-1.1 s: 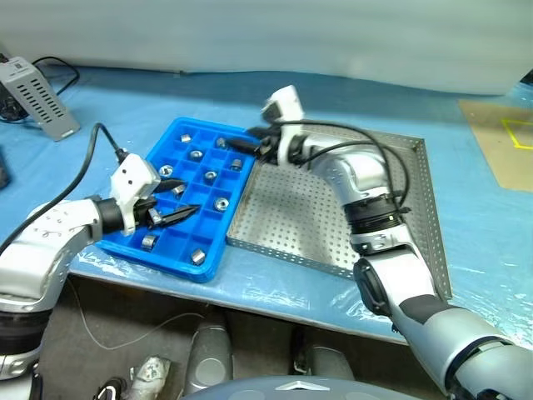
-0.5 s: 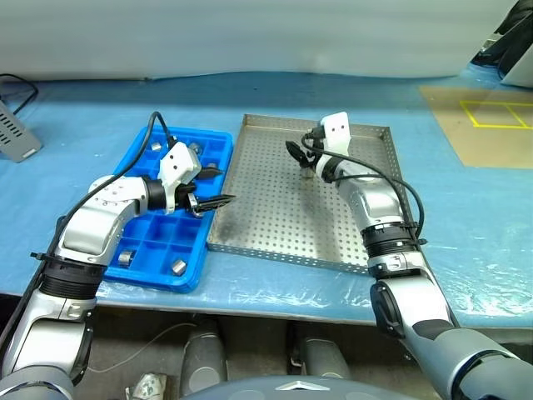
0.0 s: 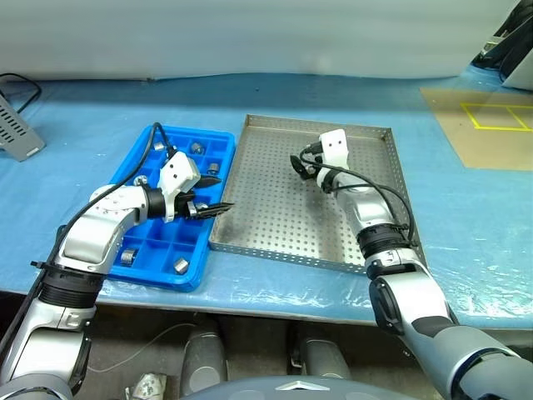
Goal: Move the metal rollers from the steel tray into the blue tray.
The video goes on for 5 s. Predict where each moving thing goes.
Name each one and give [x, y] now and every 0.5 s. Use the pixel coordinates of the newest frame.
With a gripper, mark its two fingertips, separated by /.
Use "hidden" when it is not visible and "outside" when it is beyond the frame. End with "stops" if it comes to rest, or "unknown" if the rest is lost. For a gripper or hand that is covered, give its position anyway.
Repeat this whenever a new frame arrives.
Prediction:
metal roller: [309, 174] [307, 177] hidden hidden hidden hidden [188, 212] [192, 213] [192, 216] hidden hidden
left gripper: [234, 204]/[222, 180] [233, 205]/[221, 182] [234, 207]/[222, 183] [234, 208]/[222, 184] [201, 212]/[185, 190] [173, 216]/[153, 194] [146, 220]/[120, 199] [170, 206]/[147, 185] [207, 191]/[190, 168] [232, 181]/[215, 161] [257, 172]/[241, 153]
right gripper: [291, 156]/[311, 150] [292, 165]/[311, 160] [291, 168]/[305, 163] [289, 171]/[299, 166] [249, 178]/[259, 170] [215, 200]/[223, 188] [180, 223]/[187, 206] [194, 184]/[206, 166] [227, 150]/[242, 134] [265, 150]/[283, 138] [303, 151]/[323, 142]

